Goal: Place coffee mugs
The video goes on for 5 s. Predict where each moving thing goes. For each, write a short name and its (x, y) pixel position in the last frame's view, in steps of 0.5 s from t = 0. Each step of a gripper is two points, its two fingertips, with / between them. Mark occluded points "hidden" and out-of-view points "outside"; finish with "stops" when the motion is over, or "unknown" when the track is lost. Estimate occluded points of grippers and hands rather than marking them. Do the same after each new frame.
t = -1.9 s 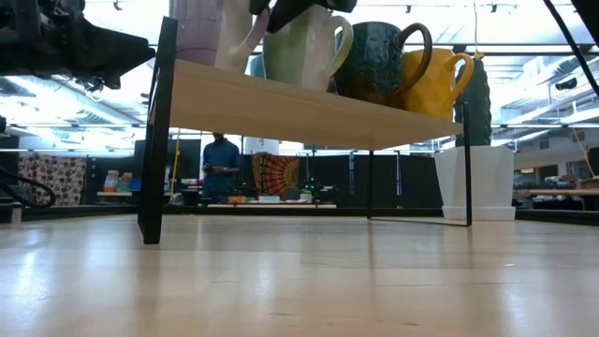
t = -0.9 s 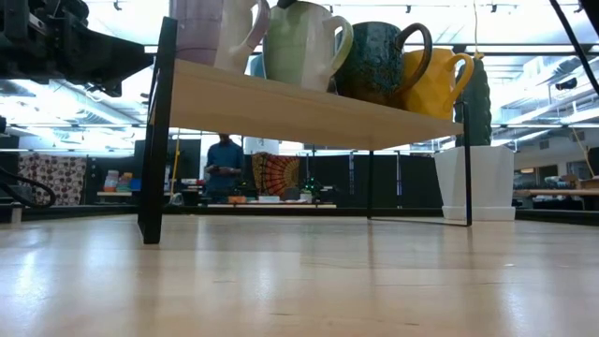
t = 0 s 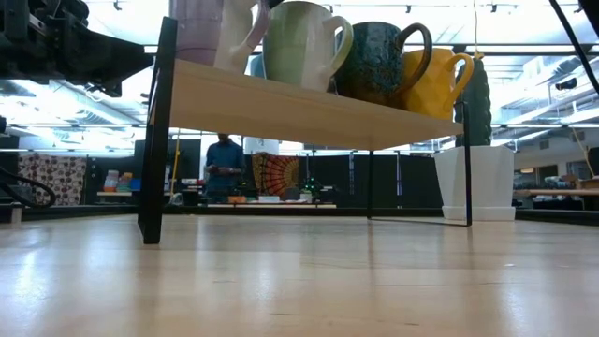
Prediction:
robot's left gripper: (153, 59)/(145, 51) (153, 59)/(145, 51) (153, 59)/(145, 51) (139, 28)/(125, 16) (138, 32)/(124, 18) (138, 30)/(124, 16) (138, 28)/(124, 13) (137, 23)/(123, 8) (149, 57)/(139, 45) (149, 58)/(140, 47) (150, 53)/(141, 43)
robot's right gripper: outside/(261, 10) outside outside outside outside outside outside outside outside outside (478, 13)/(474, 23)

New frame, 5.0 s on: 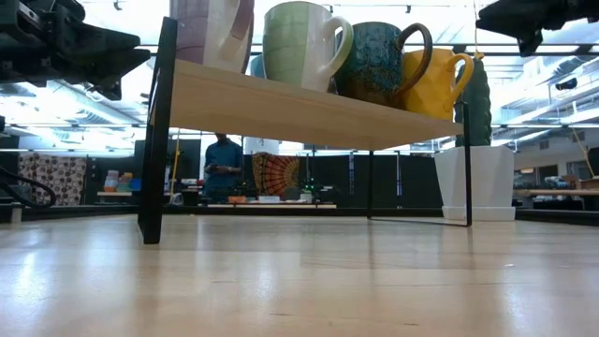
robot's right gripper: (478, 13)/(474, 23) (471, 30)/(468, 35) (469, 35)/(467, 40) (484, 27)/(478, 33) (495, 35)/(487, 42) (486, 49)/(479, 55) stops

